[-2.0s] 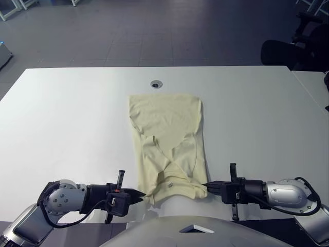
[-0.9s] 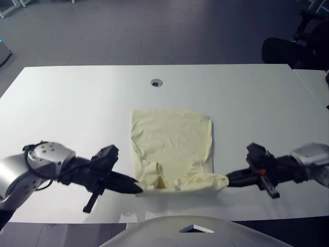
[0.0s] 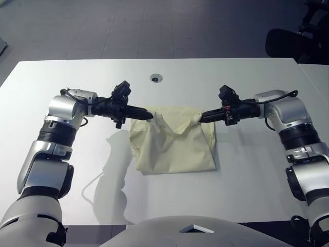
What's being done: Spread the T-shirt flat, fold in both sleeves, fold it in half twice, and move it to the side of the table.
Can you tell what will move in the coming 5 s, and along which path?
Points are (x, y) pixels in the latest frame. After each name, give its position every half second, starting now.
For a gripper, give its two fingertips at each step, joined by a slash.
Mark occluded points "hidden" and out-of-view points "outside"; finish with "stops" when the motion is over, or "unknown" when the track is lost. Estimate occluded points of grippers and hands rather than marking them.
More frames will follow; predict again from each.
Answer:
pale yellow T-shirt: (173, 140) (173, 134) (173, 129) (174, 124) (174, 124) (174, 124) (173, 126) (163, 137) (156, 143) (161, 137) (174, 130)
left gripper: (149, 111)/(153, 117) (148, 102)/(152, 106) (147, 101)/(150, 105) (145, 100)/(148, 103) (133, 85)/(139, 90) (147, 93)/(156, 108) (159, 115)/(164, 140) (146, 111)/(144, 137) (136, 93)/(139, 120) (124, 72)/(137, 100) (130, 76)/(143, 107)
right gripper: (202, 114)/(199, 121) (199, 107)/(196, 111) (198, 100)/(196, 104) (197, 93)/(195, 97) (206, 77)/(200, 81) (200, 74)/(191, 87) (190, 85)/(185, 108) (176, 104)/(176, 132) (175, 83)/(168, 110) (183, 85)/(173, 107) (208, 78)/(194, 100)

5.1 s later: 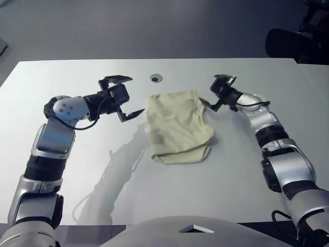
left gripper: (133, 79)/(144, 109) (143, 137)/(149, 168) (163, 140)/(160, 168) (162, 139)/(160, 158) (160, 147)/(159, 154) (159, 149)/(158, 153) stops
right gripper: (214, 76)/(198, 98) (229, 122)/(218, 149) (208, 142)/(210, 169) (200, 131)/(205, 155) (203, 135)/(205, 156) (202, 141)/(203, 156) (200, 149)/(202, 155) (204, 153)/(205, 156) (212, 151)/(213, 156) (205, 142)/(207, 157) (197, 128)/(203, 152)

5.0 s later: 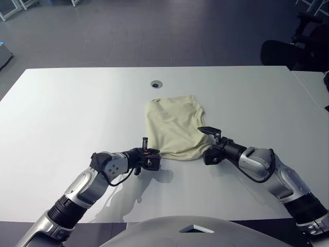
pale yellow T-shirt: (177, 129) (177, 129) (178, 144) (178, 159) (178, 160) (178, 151) (177, 146) (178, 141) (178, 135) (178, 134) (184, 130)
left gripper: (160, 150)/(159, 154) (160, 151)/(159, 154) (156, 169)/(156, 174) (151, 187)/(153, 193) (150, 173)/(152, 180) (151, 138)/(154, 144) (155, 122)/(158, 128) (158, 115)/(161, 121) (154, 77)/(161, 88) (141, 81)/(156, 99) (138, 74)/(157, 94)
right gripper: (197, 128)/(203, 152) (202, 137)/(207, 144) (208, 159)/(211, 166) (214, 180)/(216, 188) (216, 172)/(215, 180) (214, 144)/(210, 153) (210, 134)/(204, 143) (208, 132)/(202, 138) (211, 111)/(206, 119) (179, 105)/(174, 125) (183, 117)/(176, 136)

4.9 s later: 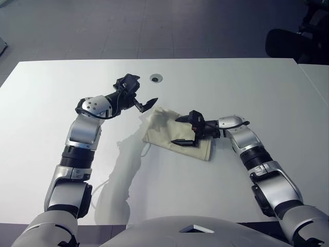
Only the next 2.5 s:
pale yellow T-shirt: (178, 134) (205, 116) (253, 114) (262, 121) (272, 129) (272, 129)
left gripper: (140, 77)/(158, 98) (129, 60)/(153, 79) (109, 75)/(143, 80) (105, 85)/(140, 87) (100, 95)/(136, 93) (96, 91)/(132, 89)
right gripper: (175, 120)/(171, 141) (212, 105)/(196, 117) (270, 109)/(242, 110) (256, 103)/(225, 104) (242, 98)/(209, 97) (243, 97)/(210, 98)

